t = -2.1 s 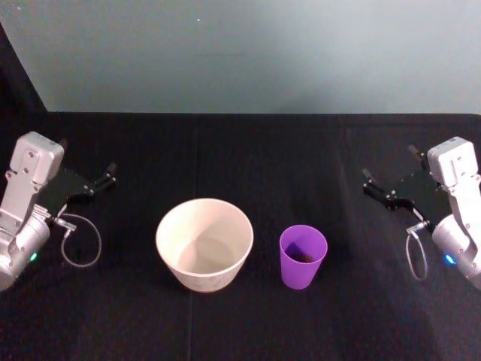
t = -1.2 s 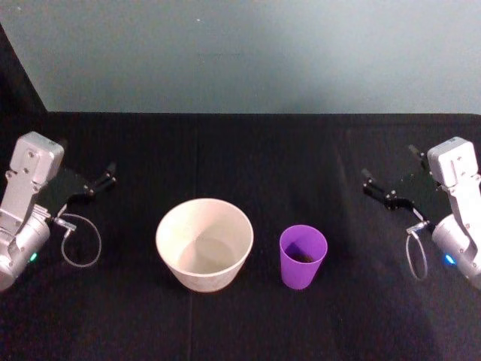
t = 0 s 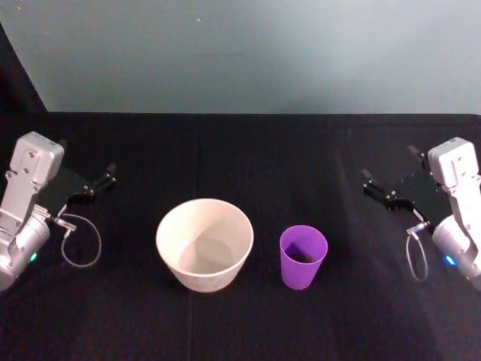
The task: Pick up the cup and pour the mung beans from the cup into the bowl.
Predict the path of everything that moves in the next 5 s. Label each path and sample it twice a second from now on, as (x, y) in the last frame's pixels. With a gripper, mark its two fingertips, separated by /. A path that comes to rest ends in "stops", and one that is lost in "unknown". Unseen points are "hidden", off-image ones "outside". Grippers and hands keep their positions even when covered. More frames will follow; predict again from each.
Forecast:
purple plastic cup: (302, 256) (302, 256) (302, 256) (302, 255) (301, 254) (300, 253) (300, 250) (301, 242) (301, 235) (301, 213) (301, 180)
mung beans: (300, 265) (300, 265) (300, 265) (300, 265) (299, 264) (299, 263) (299, 260) (299, 253) (300, 246) (300, 241) hidden
robot's right gripper: (366, 176)/(409, 152) (352, 215)/(393, 187) (337, 262)/(375, 228) (310, 289)/(345, 251) (281, 281)/(316, 246) (278, 277)/(314, 244) (276, 267)/(312, 234) (272, 266)/(309, 234) (275, 259)/(303, 236) (283, 211)/(311, 191) (278, 182)/(306, 164)

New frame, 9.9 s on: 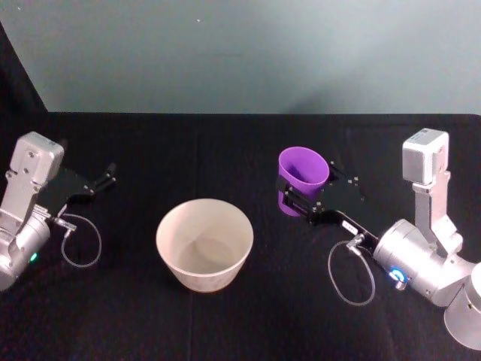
purple plastic cup: (301, 180) (289, 184) (267, 185) (248, 189) (237, 193) (233, 197) (234, 201) (232, 203) stops
mung beans: hidden (291, 193) (277, 190) hidden hidden hidden hidden (228, 215) (222, 217) (213, 229) (208, 242)
robot's right gripper: (279, 183)/(307, 165) (267, 192)/(294, 168) (250, 198)/(273, 166) (236, 206)/(252, 170) (228, 209)/(236, 171) (225, 213)/(227, 175) (224, 220)/(222, 183) (224, 221)/(218, 185) (224, 220)/(213, 187) stops

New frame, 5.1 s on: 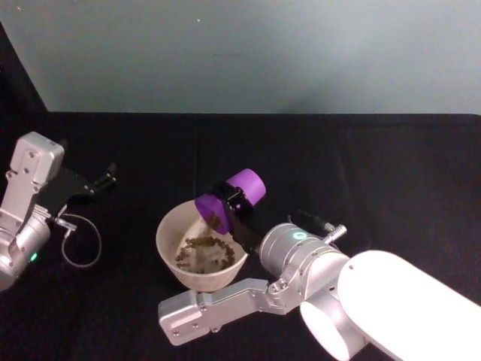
purple plastic cup: (229, 202) (228, 200) (227, 199) (224, 198) (219, 193) (239, 178) (258, 163) (279, 168) (290, 188) (289, 202) (286, 210)
robot's right gripper: (226, 219)/(211, 188) (226, 218)/(208, 189) (226, 217)/(206, 189) (225, 215)/(204, 189) (219, 211)/(192, 191) (220, 202)/(206, 171) (243, 178)/(262, 142) (259, 175)/(290, 149) (271, 194)/(300, 176) (269, 204)/(296, 189) (265, 210)/(292, 194)

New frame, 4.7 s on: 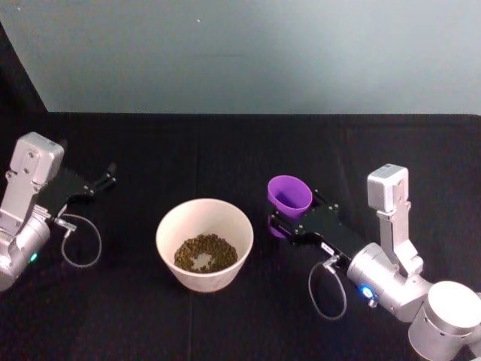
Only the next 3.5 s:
purple plastic cup: (288, 205) (285, 213) stops
robot's right gripper: (268, 207)/(294, 191) (263, 209)/(294, 190) (260, 197)/(298, 172) (307, 155)/(351, 136) (331, 175)/(375, 160) (336, 185)/(379, 173) stops

